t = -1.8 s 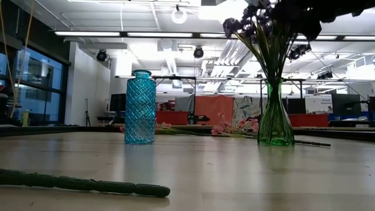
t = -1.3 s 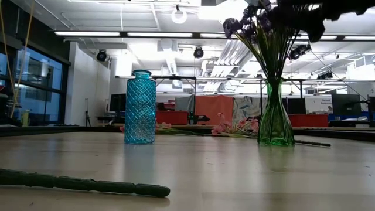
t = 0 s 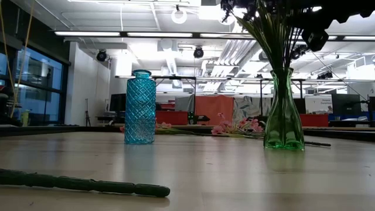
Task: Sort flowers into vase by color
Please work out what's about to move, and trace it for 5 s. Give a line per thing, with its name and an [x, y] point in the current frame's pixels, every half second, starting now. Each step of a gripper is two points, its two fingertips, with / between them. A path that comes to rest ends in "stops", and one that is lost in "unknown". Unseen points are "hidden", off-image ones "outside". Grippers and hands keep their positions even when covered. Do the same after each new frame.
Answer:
robot's left gripper: outside outside outside outside outside [165, 7]/[171, 2] [151, 50]/[156, 45] [142, 75]/[147, 69] [131, 65]/[137, 58] [129, 60]/[135, 54] [133, 48]/[138, 41]
robot's right gripper: [286, 8]/[281, 22] outside/[283, 23] outside/[334, 12] outside outside outside/[295, 3] [259, 37]/[277, 47] [246, 96]/[268, 105] [251, 123]/[272, 124] [250, 140]/[270, 137] [261, 141]/[263, 141]

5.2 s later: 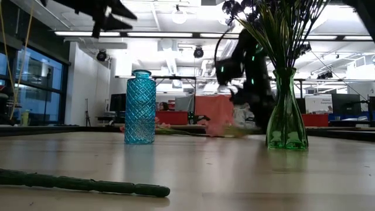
pink flower sprig: [248, 128] [225, 73] [203, 18] [194, 13] [185, 8] [183, 7] [182, 6] [180, 7] [164, 9] [148, 7] [147, 8]
robot's left gripper: [133, 26]/[137, 18] outside [152, 10]/outside [173, 3]/outside [181, 13]/outside [182, 6]/outside [183, 5]/outside outside [166, 8]/[166, 7] [136, 7]/[136, 7] outside
robot's right gripper: [266, 132]/[267, 132] [232, 75]/[232, 75] [200, 34]/[200, 34] [184, 5]/[184, 5] outside outside outside outside outside/[189, 1] outside/[203, 1] outside/[207, 11]

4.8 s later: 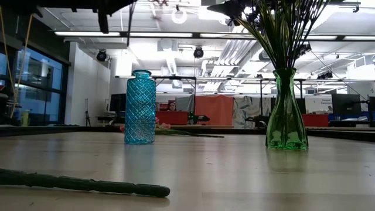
pink flower sprig: [139, 6] [158, 12] [156, 19] [152, 47] [143, 59] stops
robot's left gripper: outside [157, 5]/[157, 5] [156, 14]/[156, 14] [153, 31]/[154, 27] [128, 31]/[128, 15] outside outside outside outside outside outside
robot's right gripper: outside/[207, 9] outside/[208, 13] outside/[208, 14] outside/[208, 14] outside/[206, 7] outside outside outside outside outside outside/[53, 73]

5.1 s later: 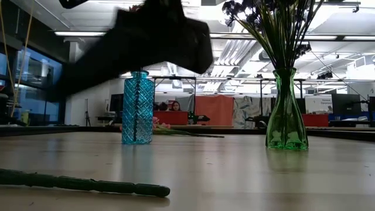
green glass vase: [286, 110] [286, 110] [286, 110] [286, 110] [288, 110] [293, 110] stops
dark purple flowers: [279, 49] [279, 49] [279, 49] [279, 49] [282, 49] [287, 48] stops
pink flower sprig: [79, 183] [79, 183] [80, 182] [87, 153] [80, 112] [45, 107] [126, 152] [126, 152] [126, 152] [126, 152] [122, 142]
robot's right gripper: outside/[70, 84] [41, 79]/[110, 108] [53, 200]/[115, 183] outside [184, 18]/[184, 18] outside outside outside outside [250, 99]/[239, 122] [274, 165]/[252, 159]

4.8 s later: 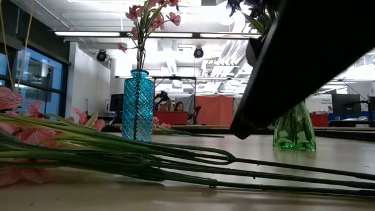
pink flower sprig: [126, 152] [117, 127] [111, 111] hidden hidden hidden hidden hidden hidden [122, 13] [123, 16]
robot's right gripper: [259, 108]/[244, 126] [268, 199]/[262, 188] outside outside outside outside outside outside outside outside outside

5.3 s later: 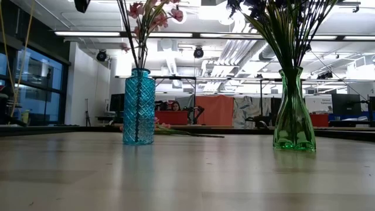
blue glass vase: [139, 107] [126, 106] stops
pink flower sprig: [124, 18] [123, 34] [125, 47] [128, 54] stops
robot's left gripper: outside [132, 15]/[132, 15] [120, 24]/[118, 11] outside outside outside outside outside outside outside outside
robot's right gripper: outside outside outside outside outside [184, 51]/[192, 63] [172, 108]/[184, 118] [173, 124]/[186, 124] [183, 131]/[194, 130] [202, 136]/[207, 135] [211, 139]/[211, 139]

